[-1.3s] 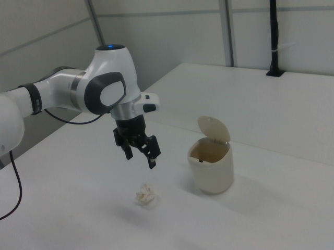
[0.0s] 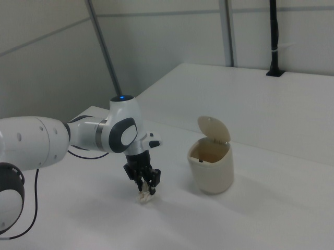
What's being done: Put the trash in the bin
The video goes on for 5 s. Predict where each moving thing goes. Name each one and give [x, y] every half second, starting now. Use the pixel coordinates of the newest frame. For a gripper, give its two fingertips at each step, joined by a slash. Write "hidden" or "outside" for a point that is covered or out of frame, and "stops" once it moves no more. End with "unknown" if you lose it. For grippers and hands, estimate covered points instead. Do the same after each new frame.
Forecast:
crumpled white paper ball: [146, 193] [167, 159] hidden hidden hidden hidden hidden hidden hidden hidden hidden
gripper: [154, 194]/[143, 190] [173, 158]/[168, 156] [202, 141]/[198, 139] [214, 145]/[203, 139] [193, 154]/[173, 145] [162, 153]/[143, 144] [170, 159]/[148, 150] [176, 161]/[153, 153] [168, 156]/[145, 149] [164, 153]/[141, 147] [164, 152]/[141, 146]

